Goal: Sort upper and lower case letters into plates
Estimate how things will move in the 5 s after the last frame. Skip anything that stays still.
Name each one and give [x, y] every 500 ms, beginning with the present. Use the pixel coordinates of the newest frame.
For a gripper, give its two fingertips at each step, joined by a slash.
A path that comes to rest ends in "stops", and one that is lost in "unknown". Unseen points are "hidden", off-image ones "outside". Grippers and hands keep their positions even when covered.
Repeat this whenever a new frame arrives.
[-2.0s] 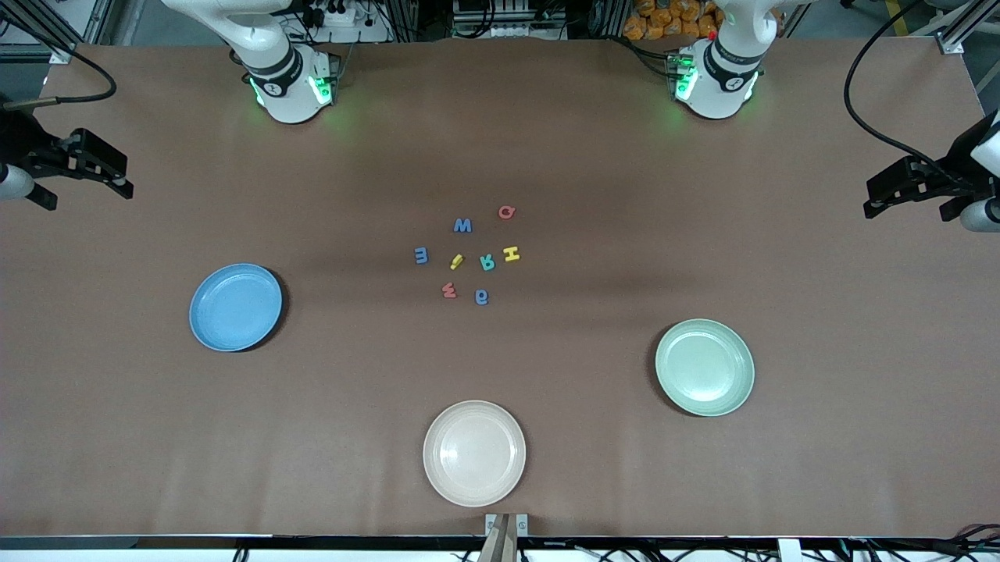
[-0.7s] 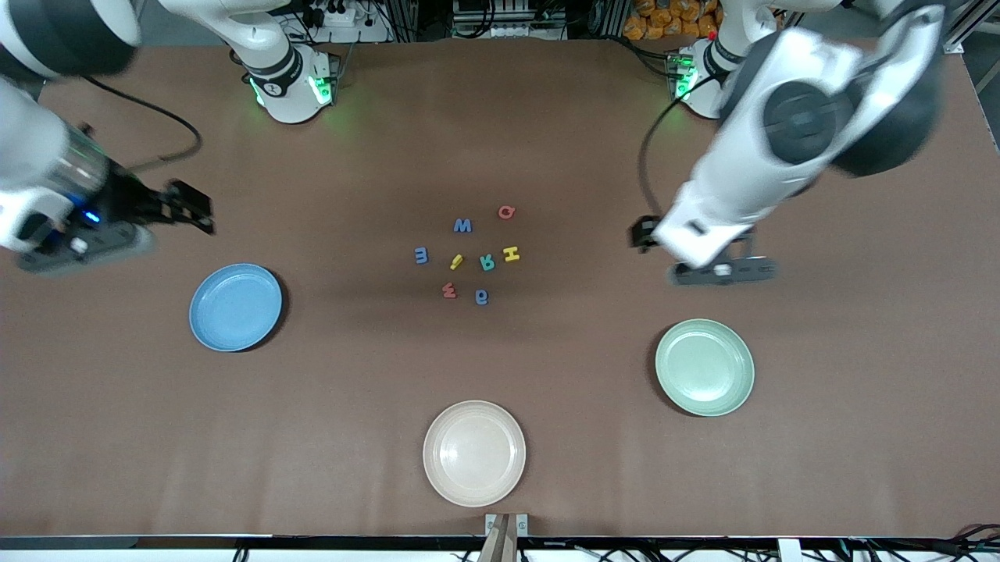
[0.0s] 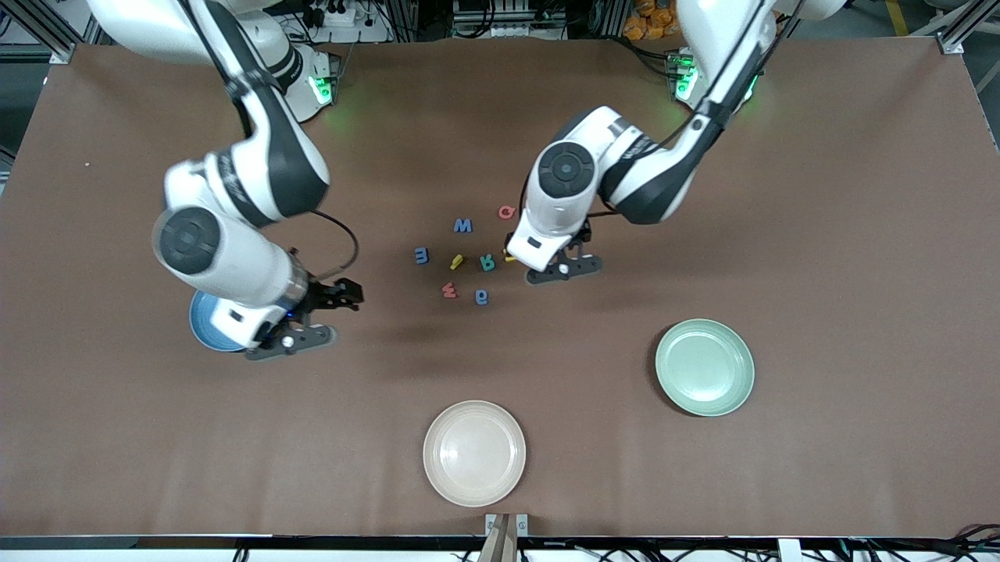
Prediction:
yellow letter H: [511, 253] hidden hidden hidden hidden hidden hidden hidden hidden [711, 356] [711, 356]
robot's left gripper: [521, 254]/[565, 245] [500, 253]/[538, 243] [500, 255]/[537, 245] [499, 255]/[536, 245] [501, 257]/[535, 248] [507, 258]/[527, 252] [556, 289]/[571, 285] [688, 328]/[704, 325] [724, 345]/[740, 342] [715, 359]/[746, 354] [722, 356]/[769, 349]
robot's right gripper: [306, 318]/[355, 305] [304, 313]/[348, 306] [285, 311]/[329, 306] [303, 318]/[346, 311] [317, 306]/[360, 297] [325, 298]/[368, 290] [370, 275]/[412, 280] [407, 256]/[442, 270] [427, 250]/[459, 269] [443, 246]/[473, 265] [441, 247]/[472, 267]

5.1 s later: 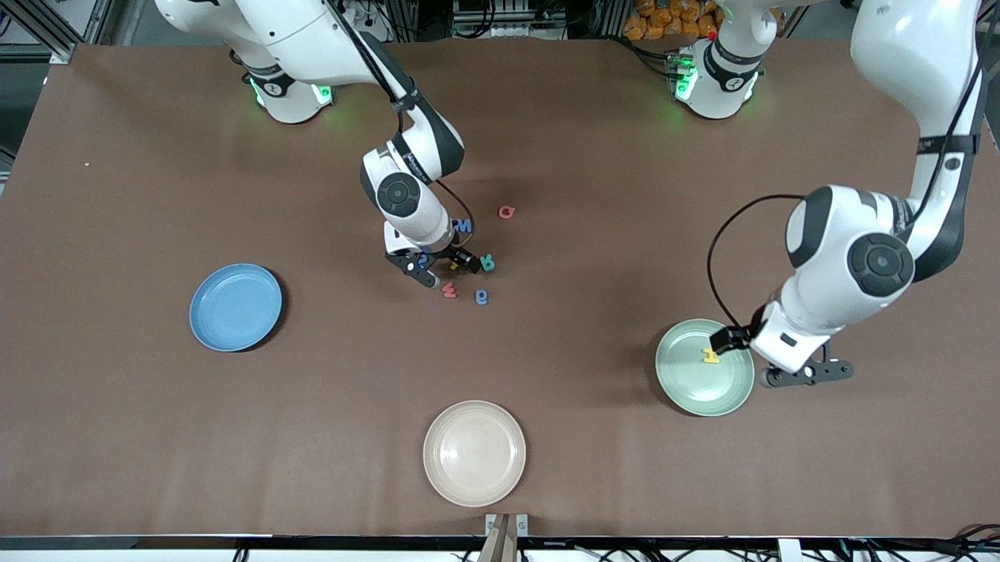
red letter Q: [506, 212] [506, 212] [506, 212] [506, 212] [506, 212] hidden hidden [506, 212] [506, 212] [514, 229] [566, 285]
small yellow lowercase letter: [456, 261] [456, 261] hidden hidden hidden hidden [247, 315] [247, 315] hidden [247, 315] [247, 315]
robot's left gripper: [720, 352]/[768, 346] [685, 315]/[737, 325] [624, 255]/[671, 273] [557, 218]/[598, 239] [510, 210]/[548, 226] [488, 203]/[524, 215] [491, 207]/[522, 216] [487, 206]/[516, 215] [489, 207]/[516, 216] [498, 218]/[512, 221] [554, 288]/[570, 289]
robot's right gripper: [441, 247]/[472, 267] [452, 254]/[466, 264] [451, 264]/[454, 266] [377, 284]/[382, 286] [287, 305]/[292, 306] [234, 303]/[241, 303] [224, 306]/[257, 300] [232, 308]/[272, 300] [255, 313]/[296, 305] [306, 307]/[348, 298] [352, 301]/[393, 288]

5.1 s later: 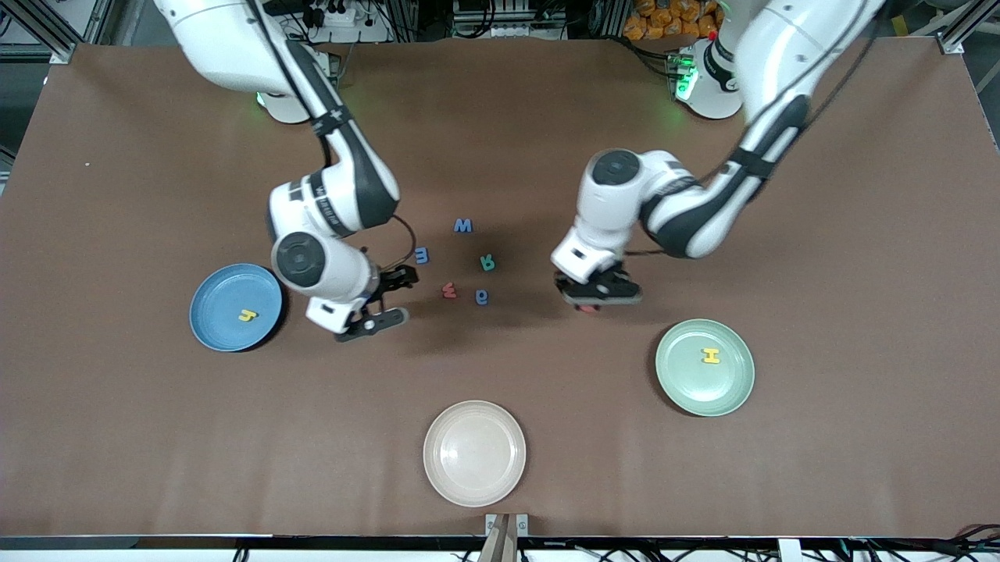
red letter Q: [587, 306] hidden [708, 356] [698, 368] stops
red lowercase letter w: [448, 290] [448, 290] hidden hidden hidden hidden hidden hidden hidden [225, 311] [225, 311]
robot's left gripper: [581, 310]/[598, 309] [677, 348]/[694, 346] [701, 355]/[717, 352] [698, 364]/[740, 354] [668, 354]/[713, 343] [602, 328]/[648, 319] [510, 292]/[552, 281] [477, 273]/[516, 264] [469, 265]/[506, 256] [472, 265]/[503, 258] [480, 271]/[505, 264]
robot's right gripper: [370, 297]/[411, 283] [419, 295]/[456, 277] [433, 300]/[468, 282] [429, 299]/[463, 282] [443, 294]/[456, 288] [393, 304]/[404, 299] [276, 310]/[288, 305] [229, 308]/[241, 302] [215, 311]/[226, 304] [197, 315]/[225, 299] [195, 318]/[232, 296]

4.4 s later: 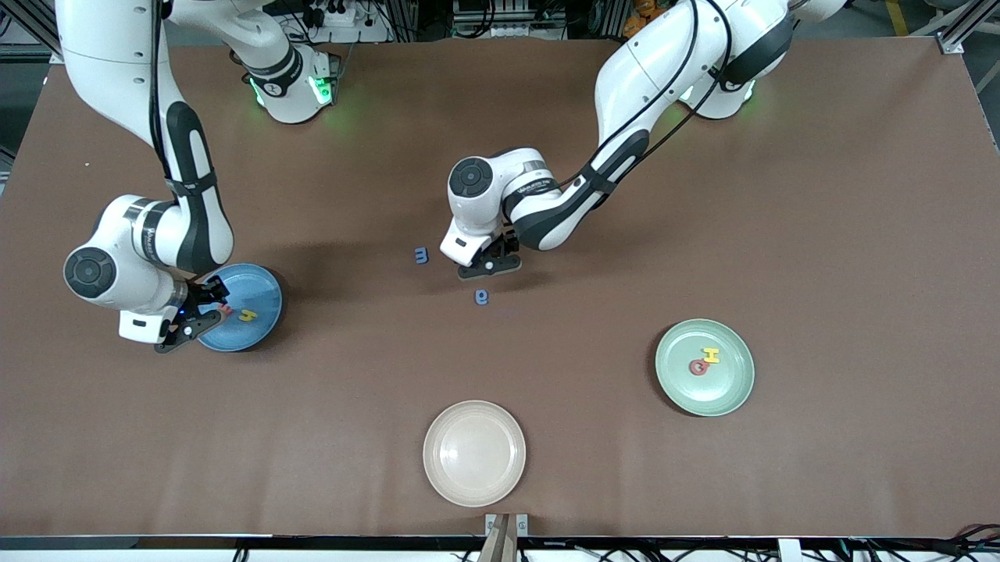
robot's left gripper: [470, 263]/[503, 256] [479, 271]/[507, 264] [479, 268]/[499, 264] [493, 288]/[504, 285] [585, 339]/[598, 335] [684, 360]/[698, 357] [700, 360]/[730, 355] [729, 365]/[780, 355] [708, 344]/[762, 337] [646, 317]/[699, 315] [573, 285]/[624, 284]
robot's right gripper: [201, 313]/[223, 301] [194, 318]/[231, 296] [196, 318]/[234, 296] [207, 318]/[243, 294] [239, 309]/[276, 288] [257, 297]/[295, 276] [342, 275]/[380, 257] [382, 265]/[420, 252] [402, 258]/[439, 249] stops

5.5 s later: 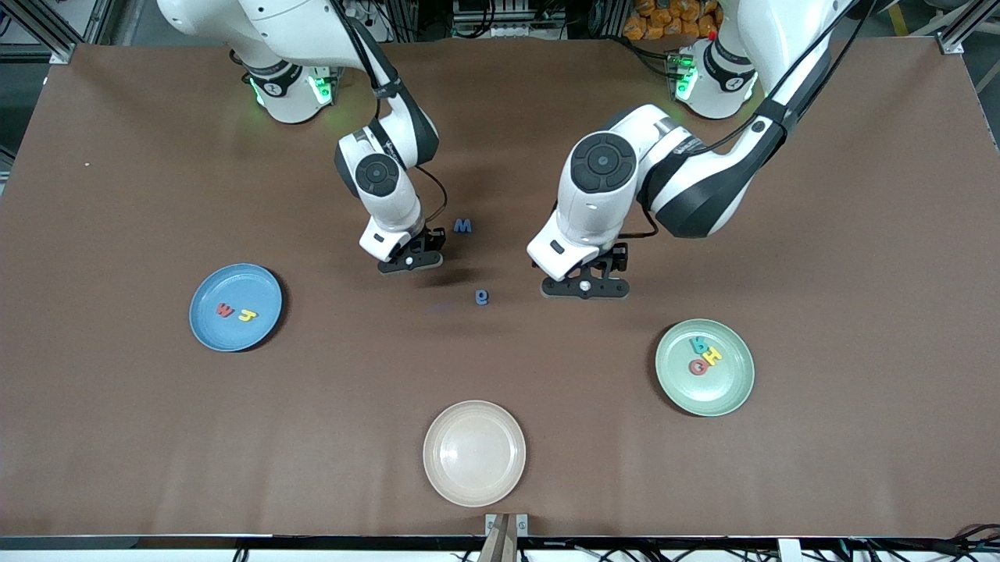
robot's left gripper: [550, 271]/[600, 272] [529, 257]/[578, 261] [485, 243]/[530, 250] [457, 232]/[497, 240] [449, 229]/[487, 234] [448, 226]/[485, 229] [445, 225]/[482, 228] [447, 226]/[479, 228] [452, 228]/[469, 229] [453, 243]/[471, 244] [539, 312]/[561, 310]
robot's right gripper: [413, 257]/[430, 254] [382, 268]/[394, 266] [293, 288]/[304, 283] [223, 297]/[235, 292] [209, 301]/[238, 289] [208, 304]/[248, 286] [207, 304]/[247, 286] [207, 303]/[247, 286] [208, 303]/[248, 286] [218, 304]/[258, 286] [277, 301]/[318, 286]

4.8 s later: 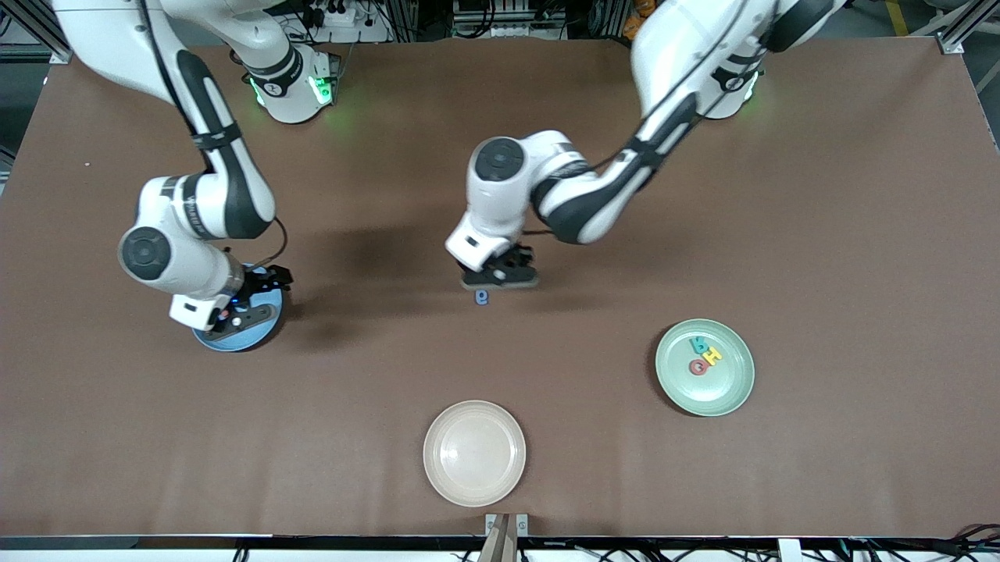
blue lowercase letter g: [481, 297] [481, 297] [481, 297] hidden hidden hidden hidden hidden hidden hidden [268, 310]
robot's left gripper: [483, 280]/[503, 278] [625, 346]/[646, 344] [717, 352]/[739, 350] [727, 375]/[778, 371] [771, 364]/[831, 358] [814, 339]/[878, 331] [852, 311]/[920, 305] [849, 279]/[917, 274] [841, 233]/[909, 229] [853, 204]/[922, 198] [844, 174]/[915, 175]
robot's right gripper: [246, 303]/[286, 287] [322, 298]/[363, 285] [417, 290]/[457, 283] [452, 302]/[492, 293] [464, 301]/[502, 291] [465, 299]/[501, 290] [477, 301]/[488, 298] [432, 314]/[444, 312] [318, 326]/[329, 320] [239, 314]/[248, 306] [227, 321]/[254, 297]

